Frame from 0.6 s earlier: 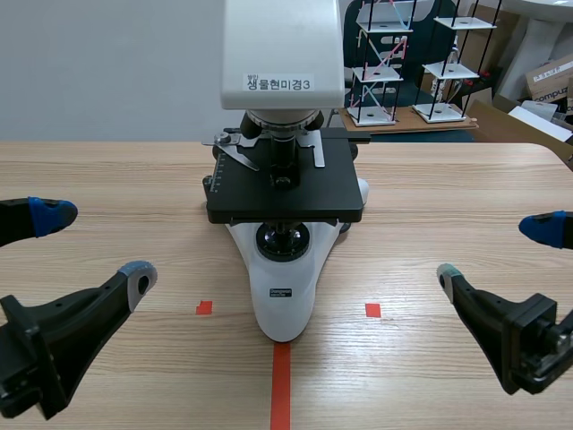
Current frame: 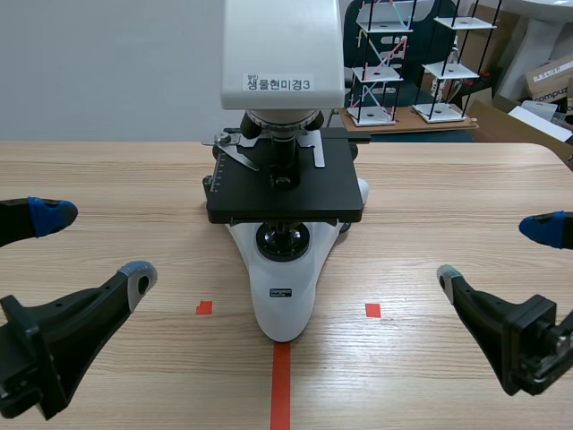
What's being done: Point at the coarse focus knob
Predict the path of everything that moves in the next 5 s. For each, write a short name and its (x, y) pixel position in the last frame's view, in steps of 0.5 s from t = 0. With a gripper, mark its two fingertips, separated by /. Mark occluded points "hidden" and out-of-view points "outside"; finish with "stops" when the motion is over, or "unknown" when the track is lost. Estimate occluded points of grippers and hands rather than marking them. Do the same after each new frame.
right gripper: (522, 226)/(442, 271) (507, 206)/(459, 232) (491, 185)/(475, 194) (476, 107)/(472, 108) (447, 26)/(443, 27) (407, 48)/(404, 50) (373, 84)/(370, 87) stops

